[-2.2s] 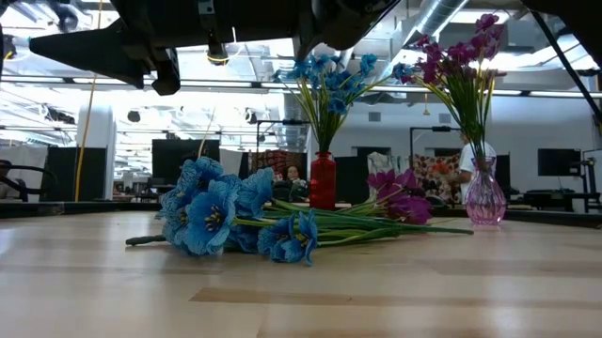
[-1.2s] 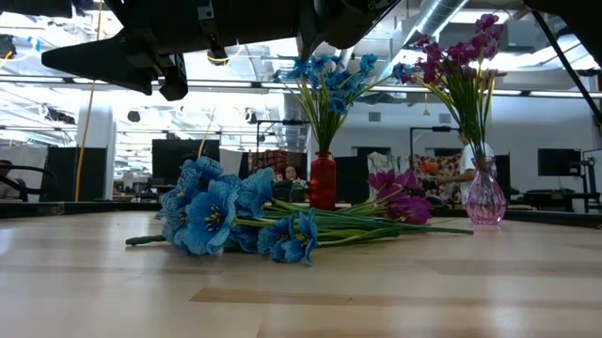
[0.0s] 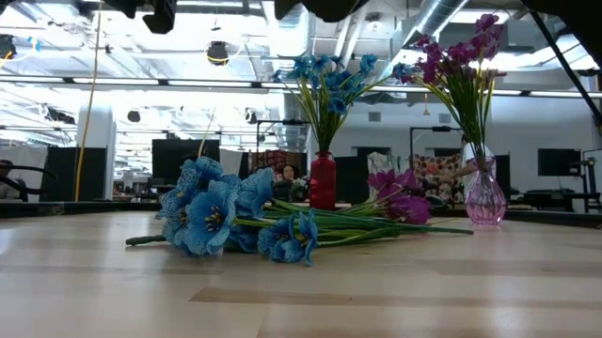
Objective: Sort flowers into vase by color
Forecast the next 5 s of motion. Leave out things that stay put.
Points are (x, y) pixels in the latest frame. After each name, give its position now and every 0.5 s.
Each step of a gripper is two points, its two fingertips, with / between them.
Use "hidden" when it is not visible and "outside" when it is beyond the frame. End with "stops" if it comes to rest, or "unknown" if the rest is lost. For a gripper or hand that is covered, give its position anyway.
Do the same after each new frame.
robot's right gripper: outside outside outside outside outside outside outside outside outside outside outside/(50, 2)

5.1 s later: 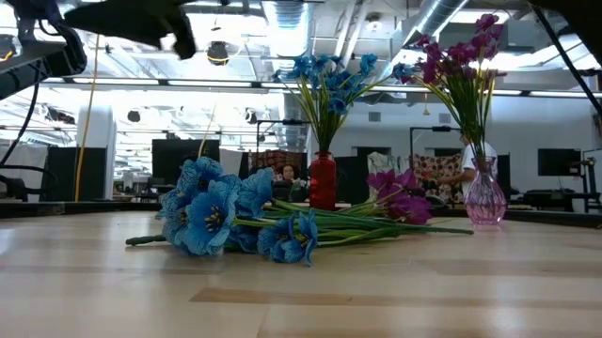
blue flower bunch: (273, 218) (273, 218) (273, 218) (273, 218) (273, 218) (273, 218) (272, 218) (269, 220) (284, 152) (312, 54) (318, 7)
purple flower bunch: (346, 210) (346, 210) (346, 210) (346, 210) (346, 210) (346, 210) (346, 210) (346, 210) (349, 211) (363, 194) (380, 191)
robot's left gripper: outside outside outside (148, 19)/outside (172, 40)/(167, 23) (185, 59)/(182, 44) (188, 62)/(186, 47) (193, 54)/(189, 39) stops
robot's right gripper: outside/(69, 14) (176, 10)/(200, 44) (304, 16)/(298, 48) (381, 111)/(355, 122) (384, 181)/(359, 178) (380, 233)/(355, 219) (399, 259)/(374, 245) (397, 257)/(385, 251) (389, 187)/(387, 187) (381, 78)/(379, 80) (387, 65)/(385, 68)

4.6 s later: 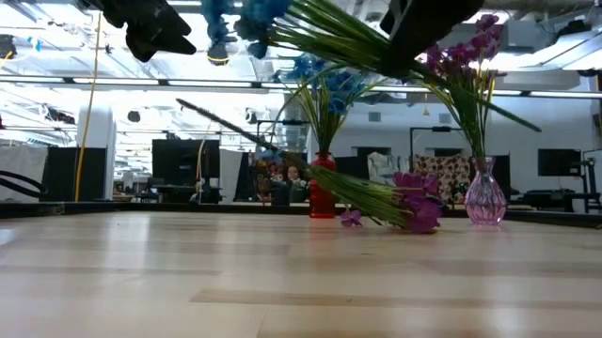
blue flower bunch: (318, 33) (318, 0) (336, 2) (355, 3) (373, 5) (323, 5) (317, 21) (319, 31) (319, 39) stops
purple flower bunch: (367, 190) (384, 192) (379, 198) (374, 205) (369, 212) stops
robot's left gripper: (194, 52)/(190, 36) (194, 52)/(190, 36) (194, 52)/(190, 36) (194, 52)/(190, 36) (195, 51)/(190, 35) (202, 45)/(200, 29) (219, 50)/(219, 39) (220, 59)/(223, 50) (228, 53)/(230, 43) (269, 71)/(271, 62) (289, 114)/(294, 109)
robot's right gripper: (383, 69)/(381, 71) (358, 20)/(357, 25) outside outside outside (315, 5)/(317, 6) (309, 45)/(311, 45) (315, 61)/(317, 61) (314, 69)/(316, 69) stops

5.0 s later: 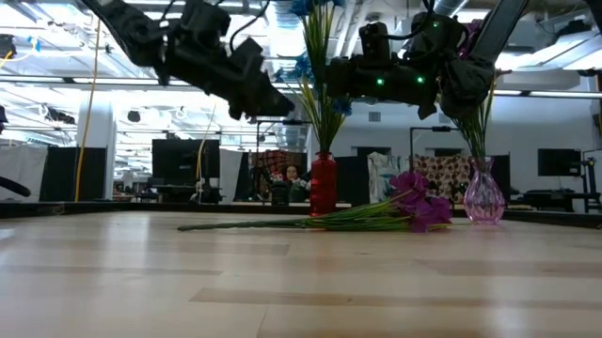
robot's left gripper: (289, 114)/(294, 109) (295, 138)/(304, 135) (302, 146)/(316, 146) (305, 150)/(318, 150) (319, 154)/(333, 156) (320, 153)/(333, 154) (321, 153)/(333, 154) (321, 154)/(331, 154) stops

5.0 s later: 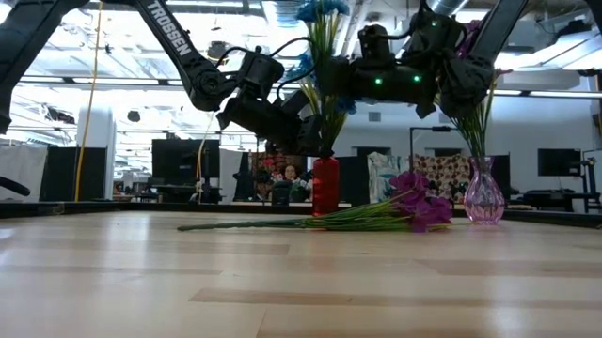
blue flower bunch: (321, 43) (321, 42) (321, 35) (319, 36) (316, 43) (315, 38) (321, 36) (327, 34) (327, 33) (323, 40) (322, 41)
robot's right gripper: (316, 73)/(318, 74) (318, 73)/(321, 73) (317, 63)/(319, 63) (317, 63)/(318, 63) (314, 69)/(316, 69) (313, 67)/(315, 66) (320, 59)/(322, 58) (323, 65)/(324, 65) (322, 63)/(324, 63) (318, 73)/(320, 73) (318, 74)/(320, 73)

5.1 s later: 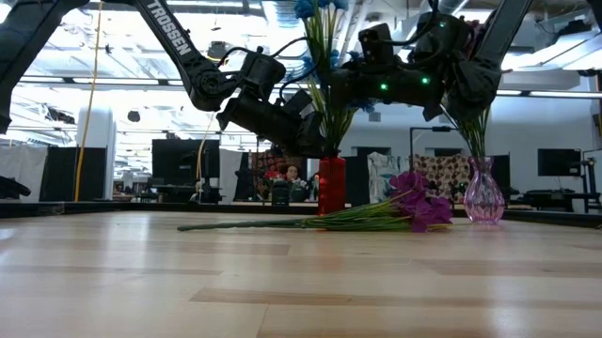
blue flower bunch: (322, 41) (325, 32) (325, 33) (324, 37) (324, 37) (323, 40) (323, 45) (322, 51) (321, 62) (320, 68) (322, 82)
robot's right gripper: (318, 73)/(320, 72) (320, 59)/(321, 59) (320, 62)/(322, 62) (320, 64)/(322, 64) (321, 68)/(323, 68) (320, 68)/(321, 67) (321, 66)/(323, 66) (315, 85)/(317, 84) (317, 97)/(318, 96) (320, 104)/(323, 103) (326, 125)/(328, 124)

